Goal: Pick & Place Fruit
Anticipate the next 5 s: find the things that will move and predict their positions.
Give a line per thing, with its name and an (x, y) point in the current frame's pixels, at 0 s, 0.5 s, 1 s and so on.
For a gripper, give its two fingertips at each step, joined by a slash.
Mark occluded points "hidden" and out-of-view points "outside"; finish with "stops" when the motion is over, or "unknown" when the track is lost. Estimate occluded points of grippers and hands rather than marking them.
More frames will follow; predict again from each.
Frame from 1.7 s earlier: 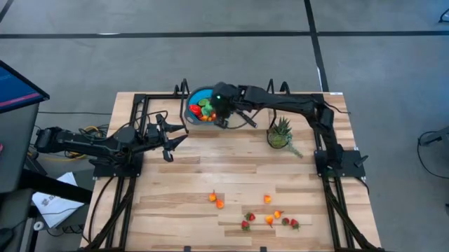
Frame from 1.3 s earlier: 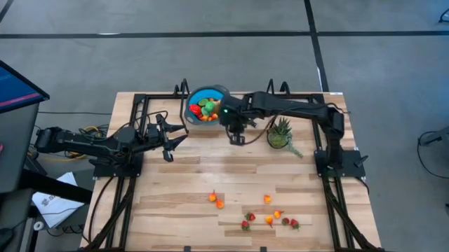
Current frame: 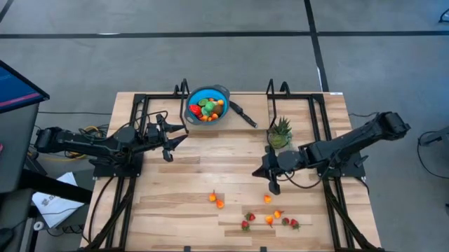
robot's right gripper: (252, 174)/(252, 174) (264, 177)/(264, 177) (283, 169)/(283, 169) (280, 171)/(280, 171) (280, 174)/(280, 174) (279, 177)/(279, 177) (272, 178)/(272, 178) (273, 180)/(273, 180) (277, 177)/(277, 177) (277, 181)/(277, 181) (273, 181)/(273, 181)

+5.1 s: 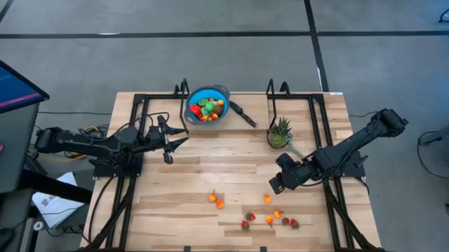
robot's left gripper: (187, 130)/(189, 137) (189, 138)/(189, 140) (184, 144)/(184, 144) (182, 147)/(182, 147) stops
robot's right gripper: (273, 181)/(273, 181) (273, 181)/(273, 181) (271, 182)/(271, 182) (268, 184)/(268, 184) (260, 186)/(260, 186) (258, 194)/(261, 191) (262, 198)/(272, 192) (264, 196)/(275, 192) (264, 196)/(275, 193) (260, 200)/(272, 197) (264, 200)/(271, 198)

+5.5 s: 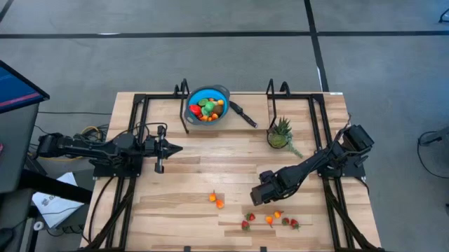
small orange pepper: (267, 199) hidden hidden (229, 131) (215, 108) (210, 97) (212, 94) (211, 97) (211, 98) hidden hidden
robot's right gripper: (265, 200)/(269, 199) (262, 191)/(265, 189) (243, 165)/(246, 163) (230, 133)/(232, 131) (210, 108)/(212, 106) (208, 100)/(210, 97) (213, 97)/(217, 92) (212, 96)/(216, 91) (213, 101)/(214, 100) (209, 109)/(209, 109) (196, 131)/(196, 131)

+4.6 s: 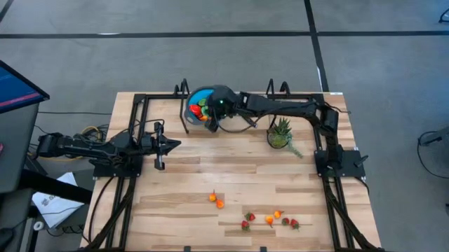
robot's right gripper: (206, 112)/(206, 112) (196, 137)/(196, 137) (202, 145)/(202, 145) (220, 146)/(220, 146) (230, 147)/(230, 147) (237, 160)/(237, 160) (247, 151)/(247, 151) (262, 151)/(262, 151) (277, 173)/(277, 173) (297, 199)/(297, 199) (305, 210)/(305, 210)

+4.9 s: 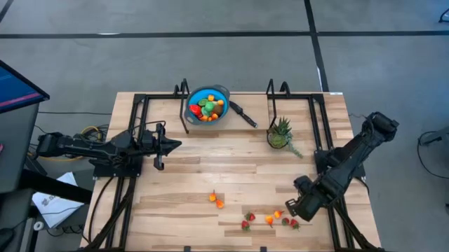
red strawberry: (295, 224) (295, 224) hidden hidden hidden hidden hidden hidden hidden hidden (213, 110)
robot's right gripper: (304, 207)/(304, 207) (302, 216)/(305, 215) (295, 229)/(305, 222) (291, 227)/(299, 220) (294, 226)/(298, 222) (293, 227)/(298, 222) (291, 225)/(295, 221) (291, 216)/(296, 212) (260, 191)/(264, 186) (224, 153)/(227, 148) (212, 112)/(215, 107)

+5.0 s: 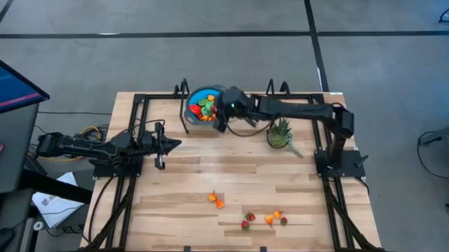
robot's right gripper: (212, 112)/(215, 107) (209, 104)/(211, 100) (210, 105)/(215, 96) (223, 118)/(223, 117) (233, 125)/(233, 125) (249, 129)/(249, 129) (250, 143)/(250, 143) (251, 153)/(251, 153) (252, 159)/(252, 159) (253, 164)/(253, 164) (252, 156)/(252, 156)

